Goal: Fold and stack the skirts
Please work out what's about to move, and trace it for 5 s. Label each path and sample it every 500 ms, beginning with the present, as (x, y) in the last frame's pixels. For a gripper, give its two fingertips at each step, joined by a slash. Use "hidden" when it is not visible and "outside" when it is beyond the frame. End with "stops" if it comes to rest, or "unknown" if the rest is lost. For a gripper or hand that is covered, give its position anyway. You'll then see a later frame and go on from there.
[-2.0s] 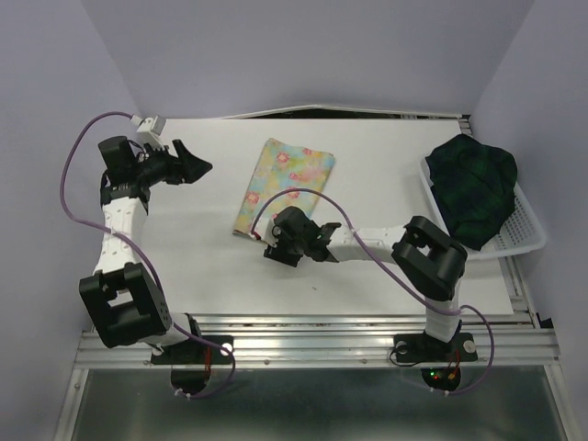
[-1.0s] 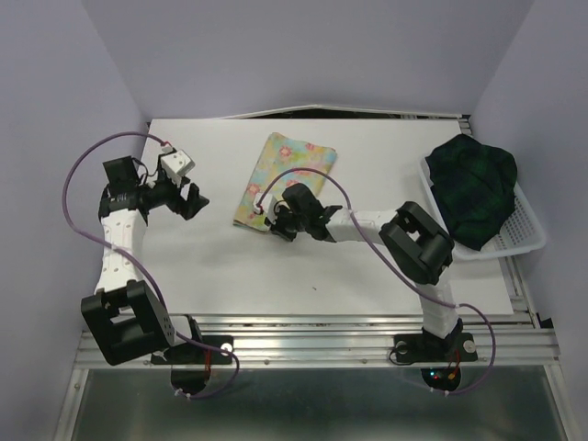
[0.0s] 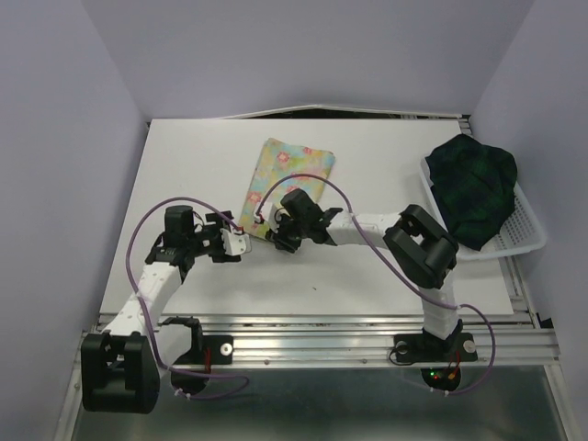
floral pastel skirt: (285, 191) (284, 189) (284, 196) (285, 198) (285, 198) (282, 198) (269, 193) (270, 195) (273, 199) stops
robot's left gripper: (234, 218)/(239, 244) (236, 224)/(238, 250) (245, 229)/(243, 253) (252, 228)/(249, 251) (250, 230)/(248, 254) (250, 234)/(248, 258) (248, 237)/(246, 261) (245, 227)/(245, 251) (248, 234)/(246, 260) (252, 233)/(249, 258) (257, 231)/(254, 253)
robot's right gripper: (277, 247)/(279, 240) (275, 236)/(275, 236) (278, 246)/(278, 246) (280, 254)/(285, 241) (278, 249)/(286, 229) (277, 254)/(283, 235) (270, 241)/(271, 241) (271, 249)/(272, 248) (273, 250)/(274, 249) (271, 247)/(271, 246) (270, 244)/(270, 244)

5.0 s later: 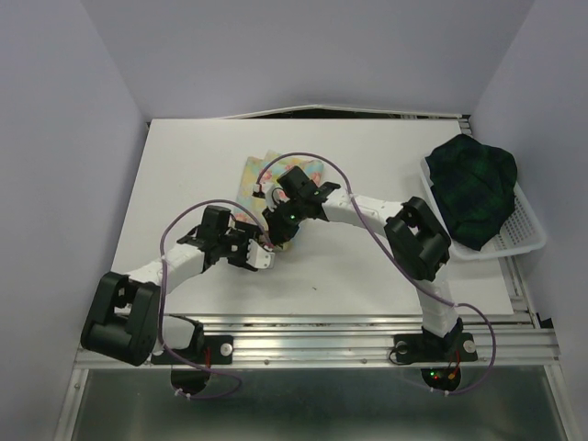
floral pastel skirt: (275, 200) (275, 202) (275, 209) (277, 218) (276, 230) (272, 239) (270, 240) (272, 230) stops
robot's left gripper: (257, 231)/(254, 253) (257, 241)/(257, 242) (254, 246)/(254, 247) (258, 248)/(258, 249) (261, 249)/(261, 250) (246, 285)/(245, 286) (247, 283)/(247, 284) (249, 253)/(245, 275) (238, 239)/(242, 265) (208, 225)/(217, 231) (197, 218)/(215, 237)
robot's right gripper: (270, 244)/(270, 244) (267, 248)/(272, 241) (281, 193)/(295, 183) (282, 201)/(289, 194) (277, 229)/(283, 221) (277, 223)/(284, 215) (277, 194)/(288, 184) (283, 191)/(294, 185) (280, 176)/(290, 170) (269, 185)/(276, 177) (267, 246)/(275, 232)

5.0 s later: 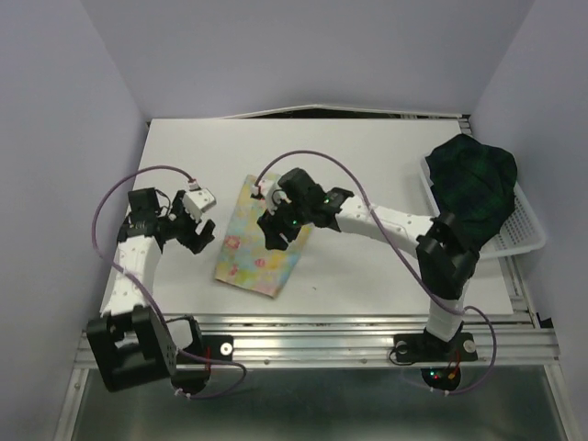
robot's left gripper: (197, 218)/(215, 237) (203, 206)/(220, 215) (211, 209)/(226, 216) (224, 214)/(241, 220) (232, 185)/(245, 189) (238, 175)/(253, 178) (272, 150)/(275, 151) (281, 169)/(281, 169) (278, 171)/(278, 171) (278, 175)/(278, 175) (273, 174)/(273, 174)
robot's right gripper: (267, 246)/(275, 232) (287, 282)/(293, 268) (325, 240)/(333, 229) (307, 198)/(322, 187) (299, 179)/(312, 172) (299, 181)/(308, 175) (301, 188)/(308, 183) (302, 189)/(308, 184) (303, 188)/(310, 184) (303, 189)/(310, 183) (307, 186)/(308, 185)

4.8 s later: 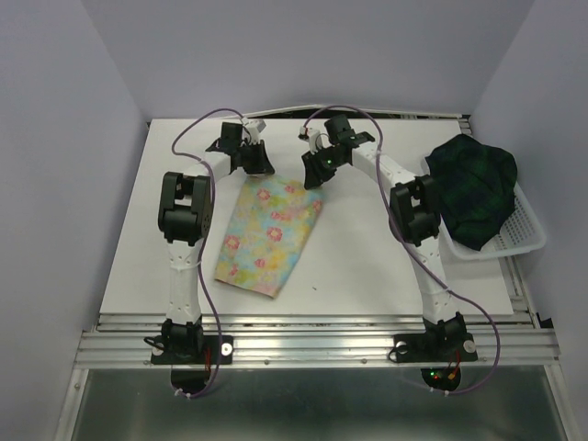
floral pastel skirt: (270, 234) (271, 235) (272, 234) (274, 233) (276, 232) (277, 232) (277, 232) (277, 230) (276, 227) stops
robot's left gripper: (275, 171)/(275, 171) (272, 174)/(272, 174) (271, 173)/(271, 173) (271, 173)/(271, 173) (257, 157)/(278, 160) (234, 176)/(244, 190) (232, 248)/(229, 266) (248, 270)/(242, 282) (246, 274)/(246, 274) (251, 255)/(251, 255) (266, 222)/(266, 222)
robot's right gripper: (305, 187)/(309, 184) (309, 187)/(309, 187) (316, 187)/(316, 187) (329, 194)/(329, 194) (323, 180)/(336, 169) (308, 181)/(321, 176) (305, 217)/(316, 218) (300, 200)/(311, 201) (292, 212)/(301, 212) (289, 219)/(298, 215) (283, 233)/(291, 226)

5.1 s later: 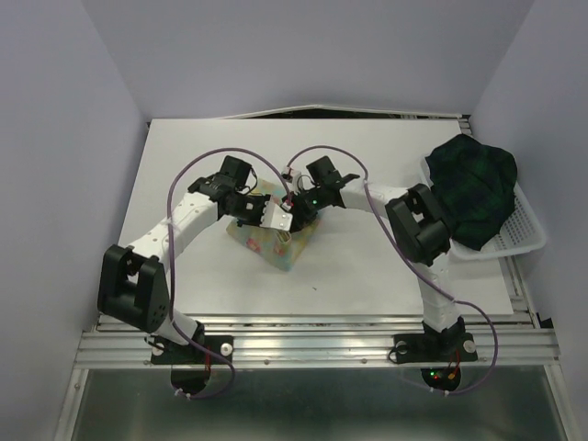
floral pastel skirt: (276, 225) (276, 226) (277, 226) (274, 230) (271, 235) (272, 235) (272, 237) (272, 237) (277, 229) (280, 220) (278, 213)
robot's left gripper: (269, 219)/(269, 219) (274, 230)/(274, 230) (274, 230)/(274, 230) (273, 224)/(273, 224) (273, 212)/(273, 212) (282, 210)/(282, 210) (285, 208)/(285, 212) (273, 178)/(274, 192) (273, 212)/(279, 221) (287, 227)/(291, 227) (283, 204)/(292, 202)
robot's right gripper: (283, 234)/(291, 227) (291, 211)/(303, 205) (294, 194)/(302, 189) (296, 205)/(297, 204) (292, 219)/(292, 219) (291, 219)/(292, 219) (292, 220)/(292, 220) (293, 216)/(293, 216) (291, 204)/(293, 202) (297, 182)/(304, 178) (292, 214)/(299, 215)

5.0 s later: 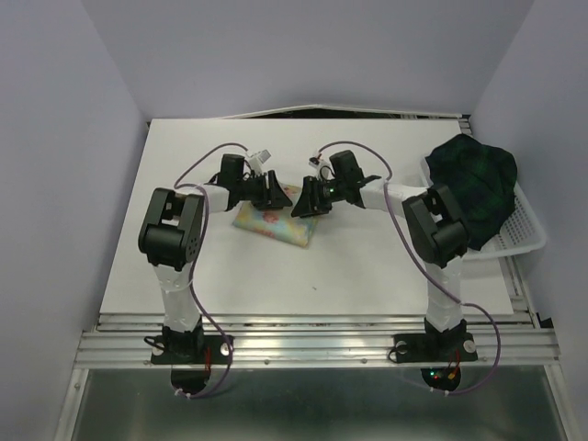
floral pastel skirt: (278, 213) (279, 211) (280, 213) (264, 182) (219, 160) (203, 152) (210, 146) stops
robot's left gripper: (283, 204)/(292, 202) (280, 183)/(298, 185) (273, 220)/(290, 221) (252, 184)/(265, 182) (202, 164)/(215, 164) (189, 157)/(201, 157) (203, 152)/(215, 150) (186, 112)/(212, 110) (175, 115)/(208, 121) (198, 165)/(227, 173) (203, 169)/(230, 176)
robot's right gripper: (292, 214)/(299, 215) (287, 195)/(302, 198) (326, 156)/(345, 156) (339, 155)/(361, 155) (340, 156)/(362, 156) (340, 159)/(362, 159) (340, 160)/(362, 161) (343, 157)/(366, 156) (429, 138)/(460, 138) (443, 162)/(471, 152) (430, 162)/(449, 149)

